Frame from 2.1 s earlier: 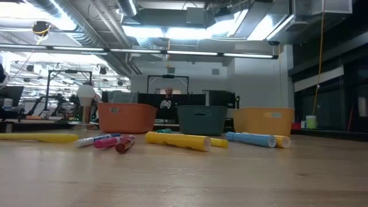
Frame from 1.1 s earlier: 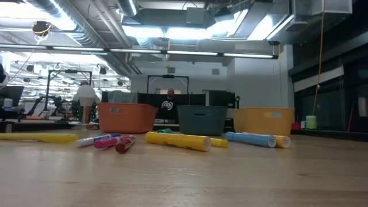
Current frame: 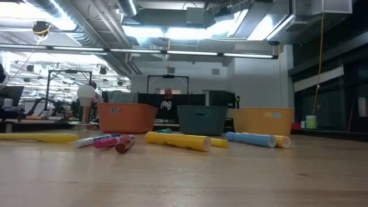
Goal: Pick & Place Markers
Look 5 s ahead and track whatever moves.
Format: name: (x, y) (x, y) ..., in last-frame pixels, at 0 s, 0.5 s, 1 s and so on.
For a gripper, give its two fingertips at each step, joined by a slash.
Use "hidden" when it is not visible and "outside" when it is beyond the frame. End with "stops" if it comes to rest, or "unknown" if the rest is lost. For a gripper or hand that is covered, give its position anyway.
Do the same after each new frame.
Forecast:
robot's right gripper: outside outside outside outside outside outside outside (261, 7)/(262, 10) (259, 24)/(261, 26) (259, 42)/(261, 44) (275, 71)/(277, 72)

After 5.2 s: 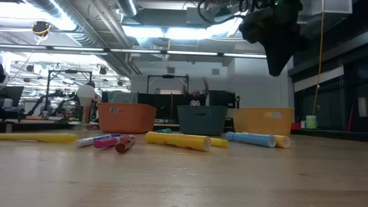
yellow marker: (265, 139) (265, 139) (265, 139) (265, 139) (265, 139) (265, 139) (267, 139) (271, 139) (279, 140) stops
robot's right gripper: (274, 75)/(276, 76) (267, 83)/(275, 85) (256, 100)/(269, 102) (248, 112)/(262, 113) (244, 123)/(260, 124) (251, 129)/(267, 128) (254, 135)/(270, 134) (262, 143)/(277, 141) (265, 143)/(270, 142) stops

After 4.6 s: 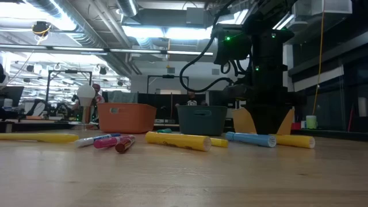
yellow marker: (282, 140) (282, 140) (271, 129) (260, 116) (254, 90) (248, 72) (241, 55) (235, 39) (234, 22) (237, 16) (248, 25)
robot's right gripper: (265, 143)/(270, 142) (266, 143)/(270, 142) (259, 135)/(263, 135) (243, 116)/(247, 117) (240, 89)/(244, 91) (236, 69)/(239, 71) (226, 51)/(229, 53) (226, 37)/(228, 38) (225, 19)/(228, 21) (230, 14)/(232, 15) (238, 25)/(241, 25)

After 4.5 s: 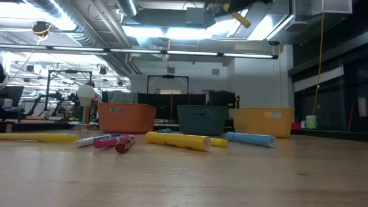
yellow marker: (237, 16) (248, 25) (259, 35) (264, 39) (268, 41) (272, 42) (270, 48) (269, 61) (269, 77) (267, 91) (267, 103)
robot's right gripper: (230, 14)/(232, 15) (238, 25)/(241, 25) (252, 34)/(255, 34) (260, 38)/(263, 38) (261, 41)/(264, 41) (267, 43)/(270, 43) (264, 48)/(267, 49) (265, 67)/(268, 67) (264, 82)/(267, 82) (261, 92)/(264, 92) (260, 104)/(263, 104)

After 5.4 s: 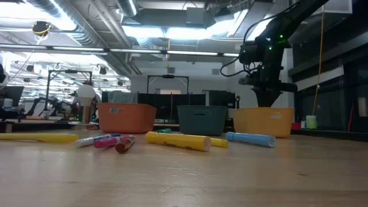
yellow marker: (268, 111) (266, 113) (267, 117) (268, 125) (268, 129) hidden hidden hidden hidden hidden hidden
robot's right gripper: (262, 111)/(265, 111) (259, 111)/(262, 111) (260, 115)/(263, 115) (262, 124)/(266, 124) (261, 124)/(267, 124) (260, 122)/(266, 122) (255, 102)/(261, 103) (249, 87)/(255, 89) (234, 60)/(239, 63) (223, 30)/(227, 34) (219, 15)/(222, 20)

